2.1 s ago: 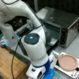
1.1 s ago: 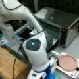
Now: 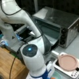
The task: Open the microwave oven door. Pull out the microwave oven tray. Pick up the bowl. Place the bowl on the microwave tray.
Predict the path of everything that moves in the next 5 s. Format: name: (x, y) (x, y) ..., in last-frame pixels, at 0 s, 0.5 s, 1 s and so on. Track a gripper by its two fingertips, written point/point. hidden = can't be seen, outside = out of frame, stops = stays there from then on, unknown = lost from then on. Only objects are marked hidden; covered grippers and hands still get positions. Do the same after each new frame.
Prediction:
light green bowl: (54, 78) (54, 78) (54, 78) (54, 78) (54, 78) (53, 78) (53, 78) (53, 78) (55, 78) (55, 77) (55, 73)
orange toy carrot: (54, 78) (54, 78) (54, 78) (54, 78) (54, 78) hidden hidden hidden hidden (57, 77) (57, 72)

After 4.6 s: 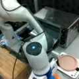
light green bowl: (55, 77) (56, 72) (56, 67) (54, 61) (53, 56) (51, 50) (51, 46) (51, 44) (51, 42) (50, 40) (48, 39)
orange toy carrot: (57, 77) (58, 71) (58, 66) (56, 60) (55, 55) (53, 48) (53, 45) (54, 43) (54, 40) (52, 39) (50, 37)
gripper: outside outside (49, 74)/(49, 73) (47, 65)/(47, 65) (46, 61)/(46, 61) (45, 53)/(45, 53) (45, 51)/(45, 51) (46, 50)/(46, 49) (46, 47)/(46, 46) (45, 45)/(46, 45) (42, 43)/(43, 43)

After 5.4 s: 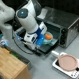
light green bowl: (45, 38) (46, 37) (46, 36) (47, 35) (47, 34) (48, 33) (46, 33) stops
orange toy carrot: (48, 37) (48, 36) (49, 35) (49, 34) (48, 34) (48, 35) (47, 35) stops
gripper: (41, 42)/(41, 42) (42, 42)/(42, 41) (43, 40)/(43, 40) (43, 40)/(43, 39) (44, 38)/(44, 38) (44, 38)/(44, 37) (43, 38)/(43, 38) (41, 41)/(44, 35) (41, 43)/(45, 35) (40, 43)/(45, 35) (40, 43)/(44, 35)

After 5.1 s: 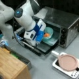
gripper: (39, 42)/(44, 34) (39, 40)/(44, 32) (39, 45)/(45, 37) (42, 50)/(48, 41) (43, 51)/(48, 41) (44, 52)/(49, 42) (43, 54)/(48, 44) stops

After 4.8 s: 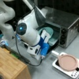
gripper: (43, 54)/(48, 45) (43, 54)/(48, 45) (44, 55)/(47, 45) (43, 55)/(47, 45) (43, 56)/(47, 46) (44, 56)/(48, 46) (44, 55)/(48, 45) (44, 54)/(48, 45) (44, 56)/(48, 46) (44, 56)/(47, 47) (44, 56)/(47, 46)

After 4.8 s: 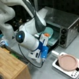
glass oven door: (39, 44) (39, 44) (39, 44) (39, 44) (39, 44) (39, 44) (39, 44) (39, 44) (39, 42) (39, 41) (39, 39)
gripper: (44, 56)/(47, 47) (44, 56)/(47, 46) (44, 55)/(47, 46) (44, 55)/(46, 45) (44, 55)/(46, 45) (44, 55)/(46, 45) (44, 55)/(46, 45) (46, 52)/(48, 42) (48, 49)/(50, 39) (47, 49)/(50, 39) (47, 46)/(49, 36)

